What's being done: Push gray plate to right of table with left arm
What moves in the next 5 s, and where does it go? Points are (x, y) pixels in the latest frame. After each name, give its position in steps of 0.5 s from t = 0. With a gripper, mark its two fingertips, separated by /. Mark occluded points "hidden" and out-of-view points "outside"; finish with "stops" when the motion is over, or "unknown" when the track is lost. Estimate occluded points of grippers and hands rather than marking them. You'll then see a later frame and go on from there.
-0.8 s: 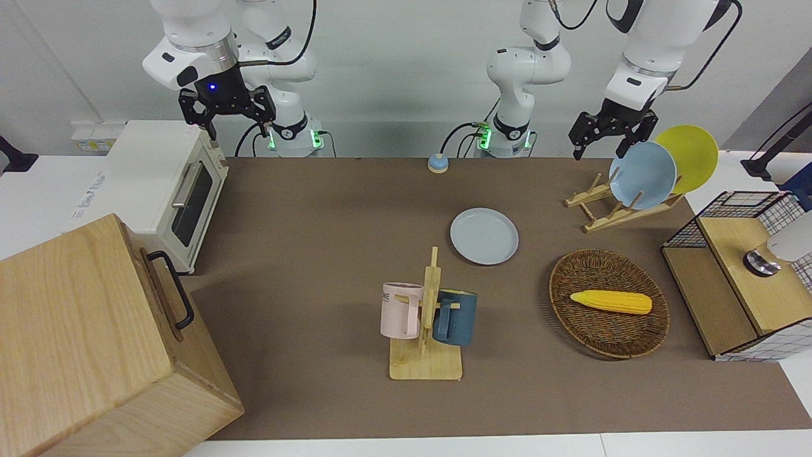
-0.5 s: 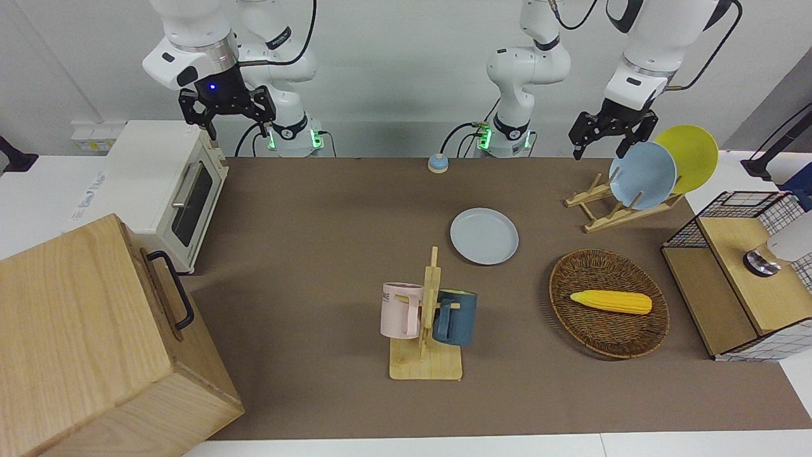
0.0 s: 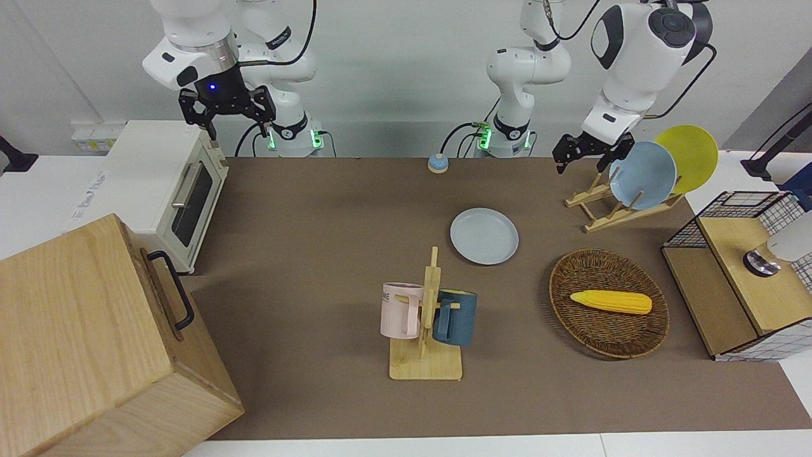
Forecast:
gray plate: (485, 236) (485, 236) (485, 236) (483, 237) (481, 238) (478, 239) (447, 237) (417, 235) (389, 233) (370, 232) (350, 231)
right gripper: (560, 173)/(600, 171) (549, 185)/(588, 183) (539, 197)/(576, 194) (526, 209)/(552, 207) (513, 222)/(528, 220) (499, 233)/(504, 232) (471, 231)/(476, 230) (442, 229)/(447, 228) (416, 227)/(421, 226) (394, 227)/(403, 226) (372, 227)/(384, 226)

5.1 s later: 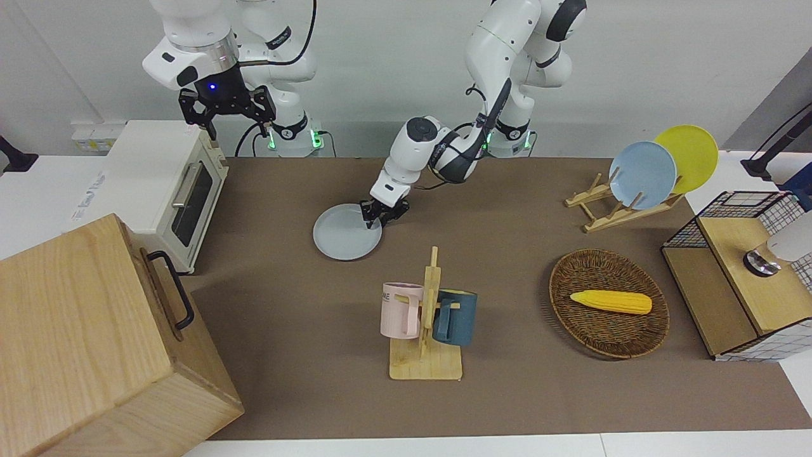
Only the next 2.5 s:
right gripper: (369, 227)/(382, 226) (381, 222)/(407, 220) (419, 218)/(454, 215) (495, 213)/(534, 208) (533, 193)/(573, 188) (561, 170)/(603, 165)

